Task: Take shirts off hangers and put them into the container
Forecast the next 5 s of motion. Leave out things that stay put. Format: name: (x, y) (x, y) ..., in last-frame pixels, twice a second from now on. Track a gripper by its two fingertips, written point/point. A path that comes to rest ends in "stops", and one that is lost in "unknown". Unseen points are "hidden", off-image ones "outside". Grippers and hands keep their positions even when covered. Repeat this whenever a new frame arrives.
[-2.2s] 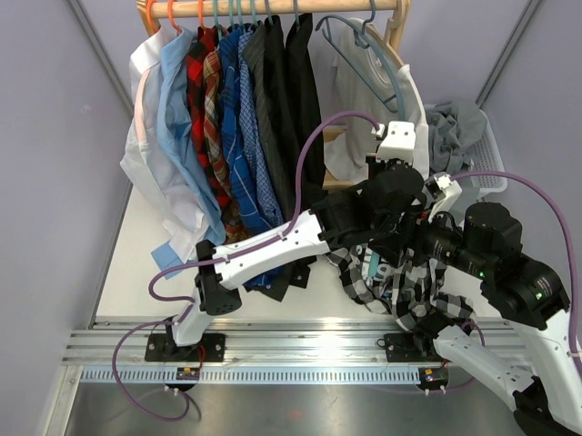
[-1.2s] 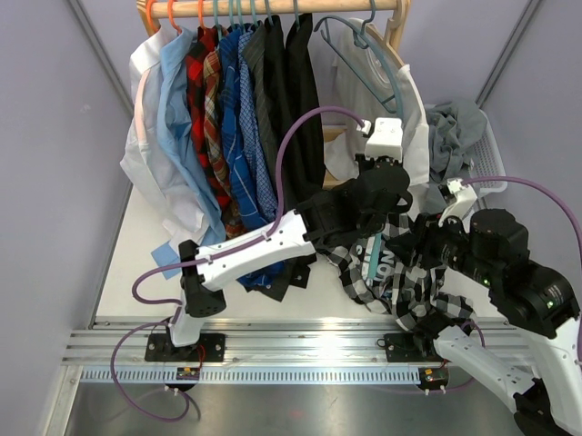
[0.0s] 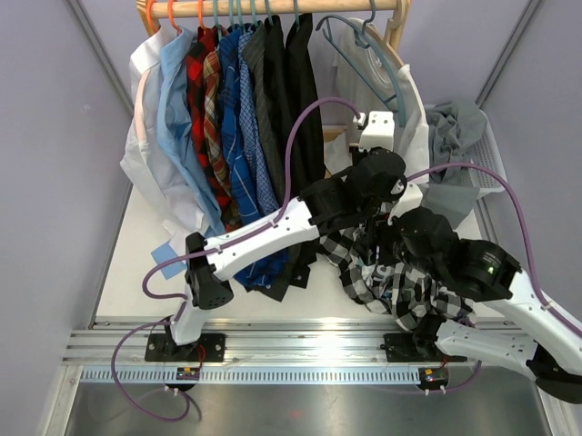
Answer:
teal plastic hanger: (372, 214) (366, 216) (363, 210) (359, 188) (356, 134) (353, 97) (350, 67) (346, 59) stops
robot's left gripper: (376, 153)/(377, 153) (371, 157)/(372, 157) (365, 161)/(372, 162) (313, 165)/(354, 168) (253, 201)/(288, 204) (243, 219)/(276, 224) (234, 220)/(267, 226) (231, 223)/(264, 228) (233, 222)/(267, 231) (216, 175)/(247, 172) (184, 188)/(215, 184)
robot's right gripper: (355, 244)/(374, 239) (360, 233)/(371, 232) (364, 241)/(369, 241) (368, 242)/(372, 241) (371, 198)/(376, 197) (371, 125)/(376, 124) (354, 102)/(359, 101) (351, 95)/(356, 95) (366, 134)/(405, 132) (379, 204)/(416, 207) (404, 245)/(438, 260)

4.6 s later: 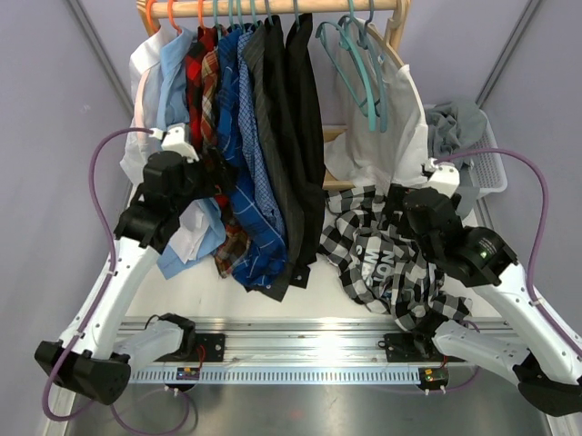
black and white checkered shirt: (385, 257) (385, 257) (381, 254) (378, 238) (383, 230) (399, 226) (446, 198) (469, 131) (471, 100) (453, 140) (453, 142)
robot's left gripper: (206, 176)/(237, 170) (182, 191)/(213, 186) (181, 204)/(212, 200) (181, 210)/(212, 207) (183, 212)/(214, 209) (186, 212)/(215, 209) (186, 212)/(215, 210) (187, 212)/(217, 209) (187, 213)/(216, 211) (186, 214)/(216, 211) (187, 218)/(216, 216)
robot's right gripper: (386, 211)/(423, 217) (400, 244)/(433, 260) (363, 255)/(392, 266) (358, 226)/(383, 238) (366, 225)/(366, 225) (413, 209)/(413, 209) (496, 197)/(496, 197) (496, 97)/(496, 97) (508, 69)/(508, 69) (456, 159)/(456, 159) (453, 108)/(475, 133)

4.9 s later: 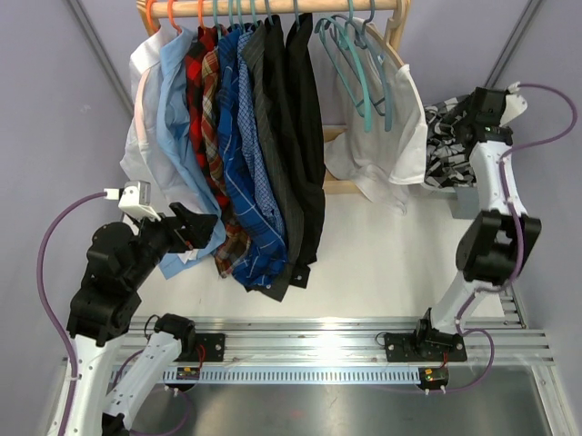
black shirt: (306, 150) (306, 150) (306, 150) (306, 150) (306, 150) (308, 147) (313, 141) (320, 139) (326, 140) (329, 139) (350, 181)
blue-grey plastic hanger: (301, 64) (301, 64) (301, 64) (301, 64) (301, 64) (304, 63) (312, 62) (320, 65) (328, 67) (330, 66) (353, 128)
robot's left gripper: (186, 218)/(216, 215) (186, 217)/(215, 216) (189, 218)/(217, 217) (185, 221)/(214, 220) (181, 225)/(210, 225) (179, 231)/(208, 231) (178, 232)/(207, 232) (178, 232)/(207, 232) (182, 227)/(210, 227) (183, 227)/(211, 226) (211, 196)/(234, 197)
robot's right gripper: (453, 120)/(473, 144) (437, 119)/(469, 136) (410, 111)/(446, 107) (299, 105)/(338, 94) (293, 94)/(329, 86) (302, 101)/(317, 98) (322, 96)/(326, 96) (340, 88)/(344, 87) (344, 84)/(348, 83) (342, 85)/(347, 84) (393, 155)/(398, 154)

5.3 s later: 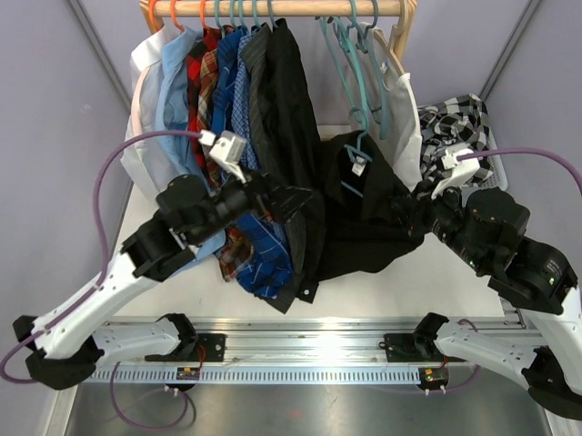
black shirt: (359, 213) (364, 231) (365, 232) (366, 226) (366, 211) (365, 198) (361, 194) (357, 189) (357, 186) (359, 188) (363, 193)
blue-grey plastic hanger: (358, 179) (368, 198) (367, 200) (366, 192) (366, 169) (366, 149) (355, 142) (339, 133) (336, 132) (338, 137) (338, 141)
robot's left gripper: (283, 178)/(310, 190) (341, 167)/(373, 180) (366, 159)/(399, 176) (380, 164)/(384, 166) (376, 150)/(376, 150) (373, 112)/(373, 112) (369, 108)/(369, 108) (325, 89)/(325, 89) (328, 91)/(328, 91) (337, 101)/(337, 101) (333, 101)/(333, 102)
robot's right gripper: (392, 198)/(396, 196) (404, 222)/(407, 221) (406, 225)/(409, 224) (405, 225)/(408, 224) (401, 227)/(413, 222) (400, 227)/(407, 223) (411, 221)/(416, 219) (529, 221)/(529, 221) (422, 209)/(438, 205) (392, 212)/(407, 207) (408, 208)/(408, 208)

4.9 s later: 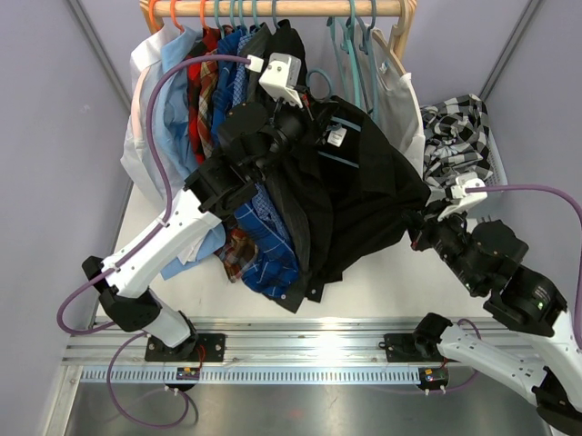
black shirt: (359, 191) (391, 213) (402, 228) (387, 254) (383, 262) (379, 266) stops
blue-grey plastic hanger: (337, 140) (344, 150) (349, 157) (365, 225) (364, 227) (359, 232) (352, 224) (351, 216) (378, 188) (397, 143) (374, 96)
robot's left gripper: (334, 102)/(335, 102) (328, 109)/(328, 109) (331, 111)/(332, 111) (355, 181)/(355, 181) (368, 196)/(368, 196) (342, 183)/(342, 183) (348, 186)/(348, 186) (351, 183)/(352, 184) (338, 176)/(357, 185) (281, 187)/(313, 200) (249, 215)/(281, 223)
robot's right gripper: (401, 207)/(401, 207) (504, 206)/(504, 206) (536, 214)/(536, 214) (442, 202)/(442, 202) (427, 204)/(436, 204) (425, 206)/(459, 200) (402, 237)/(428, 222) (392, 244)/(403, 237) (395, 237)/(399, 235) (452, 207)/(456, 206) (393, 138)/(398, 138)

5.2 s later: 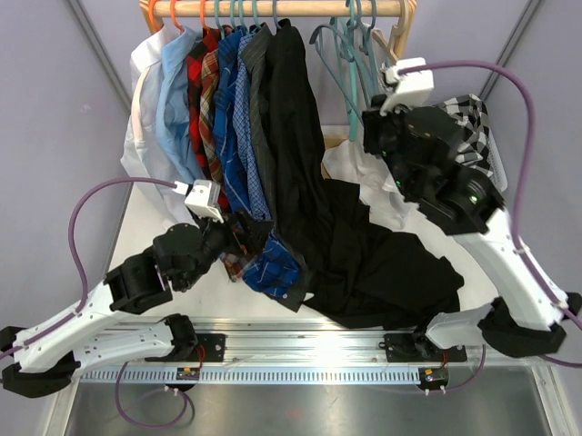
black shirt: (377, 267) (377, 267) (377, 267) (377, 267) (377, 267) (376, 267) (372, 260) (414, 250) (460, 232) (471, 173) (505, 123)
blue-grey plastic hanger: (353, 74) (332, 71) (340, 69) (336, 69) (340, 69) stops
robot's left gripper: (240, 216)/(272, 221) (226, 226)/(257, 229) (221, 229)/(251, 231) (221, 229)/(252, 231) (222, 229)/(253, 232) (229, 231)/(260, 233) (226, 232)/(257, 235) (232, 233)/(263, 236) (237, 229)/(268, 232) (232, 229)/(262, 233) (226, 231)/(256, 235)
robot's right gripper: (367, 113)/(372, 112) (321, 86)/(326, 85) (340, 103)/(344, 103) (327, 92)/(364, 90) (326, 184)/(363, 174) (354, 262)/(386, 266) (370, 264)/(370, 264) (437, 231)/(437, 231) (498, 203)/(498, 203) (516, 113)/(516, 113) (544, 40)/(544, 40)

